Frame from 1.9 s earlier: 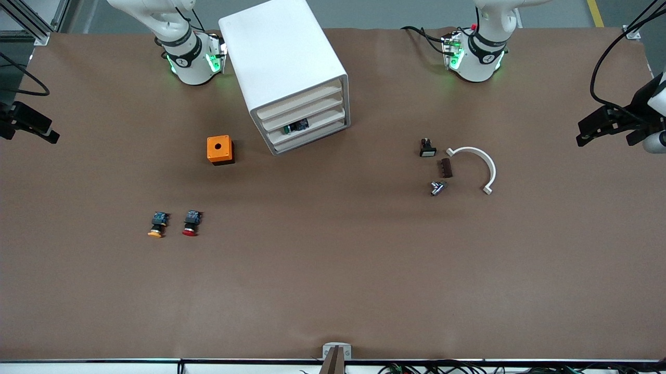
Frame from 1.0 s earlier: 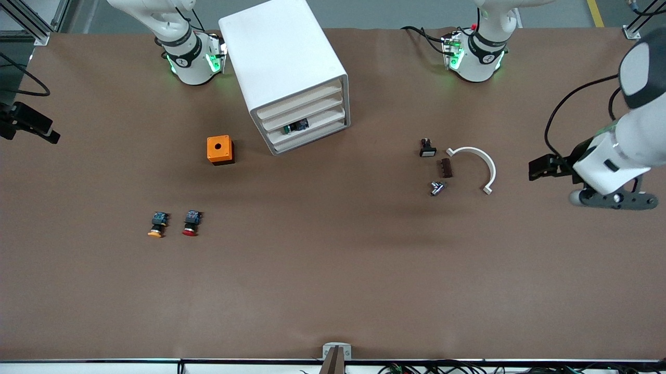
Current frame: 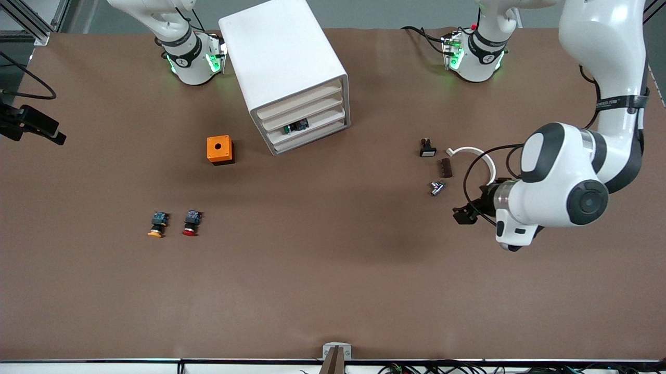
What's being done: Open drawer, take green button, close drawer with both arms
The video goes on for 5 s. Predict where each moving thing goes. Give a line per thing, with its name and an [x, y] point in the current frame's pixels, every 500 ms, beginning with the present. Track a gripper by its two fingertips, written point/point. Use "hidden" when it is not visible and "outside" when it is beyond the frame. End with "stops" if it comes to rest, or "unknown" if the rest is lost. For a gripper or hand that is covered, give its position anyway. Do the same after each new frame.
green button: [296, 127] [296, 127] [296, 127] [296, 127] [296, 127] [296, 127] [298, 131] [303, 139] [307, 147] [311, 158] [315, 167]
white drawer: [295, 102] [295, 102] [295, 102] [295, 102] [295, 102] [295, 102] [297, 106] [301, 114] [305, 122] [310, 133] [314, 142]
robot's left gripper: [456, 211]/[480, 190] [448, 194]/[469, 169] [418, 187]/[433, 160] [377, 168]/[383, 141] [352, 150]/[352, 127] [332, 133]/[331, 117] [326, 122]/[325, 112] [328, 124]/[328, 122] [336, 139]/[336, 137] [341, 149]/[341, 147] [343, 165]/[343, 159]
robot's right gripper: [22, 138]/[63, 141] [45, 144]/[81, 148] [60, 149]/[93, 156] [84, 153]/[112, 164] [113, 153]/[136, 169] [140, 150]/[160, 169] [165, 151]/[182, 174] [192, 151]/[207, 176] [224, 141]/[241, 167] [258, 144]/[276, 169] [287, 148]/[303, 172]

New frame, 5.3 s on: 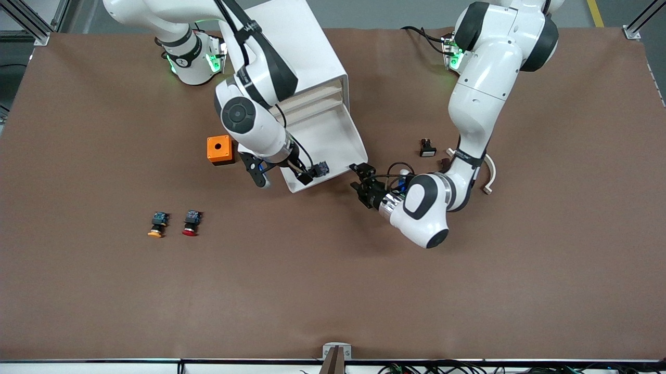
green button: [316, 170] [316, 170] [316, 171] [316, 172] [315, 173] [315, 173] [311, 178] [295, 190] [265, 208] [239, 220] [221, 229]
white drawer: [315, 145] [315, 145] [315, 145] [315, 145] [315, 145] [315, 145] [315, 145] [315, 145] [315, 145] [313, 142] [306, 127]
robot's left gripper: [352, 182]/[350, 166] [394, 203]/[390, 179] [419, 217]/[421, 188] [449, 220]/[455, 188] [454, 218]/[466, 188] [450, 216]/[464, 187] [419, 217]/[437, 191] [388, 219]/[408, 195] [352, 208]/[378, 195] [323, 191]/[349, 182] [308, 169]/[334, 162]
robot's right gripper: [294, 155]/[309, 178] [303, 159]/[317, 181] [308, 157]/[322, 178] [310, 158]/[323, 176] [313, 160]/[324, 174] [318, 165]/[324, 174] [313, 169]/[321, 177] [292, 179]/[303, 186] [264, 196]/[276, 201] [233, 210]/[245, 212] [215, 221]/[227, 223]

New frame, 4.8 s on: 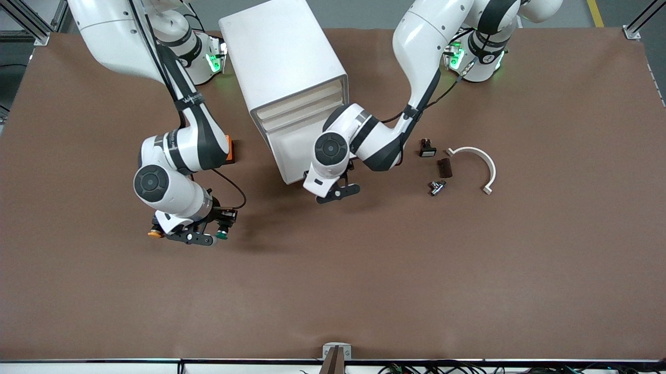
white drawer: [310, 136] [300, 113] [295, 102] stops
robot's left gripper: [314, 179]/[340, 171] [298, 154]/[323, 147] [293, 143]/[318, 137] [290, 139]/[315, 133] [328, 189]/[354, 176] [428, 215]/[458, 202] [521, 215]/[559, 205] [558, 176]/[601, 164] [572, 157]/[616, 146] [565, 145]/[609, 136] [558, 142]/[602, 137]
robot's right gripper: [220, 218]/[232, 220] [212, 224]/[223, 225] [212, 224]/[224, 225] [218, 223]/[229, 224] [220, 222]/[232, 223] [209, 220]/[236, 221] [158, 220]/[187, 221] [105, 208]/[136, 208] [70, 171]/[106, 172] [48, 162]/[86, 163] [24, 152]/[66, 155]

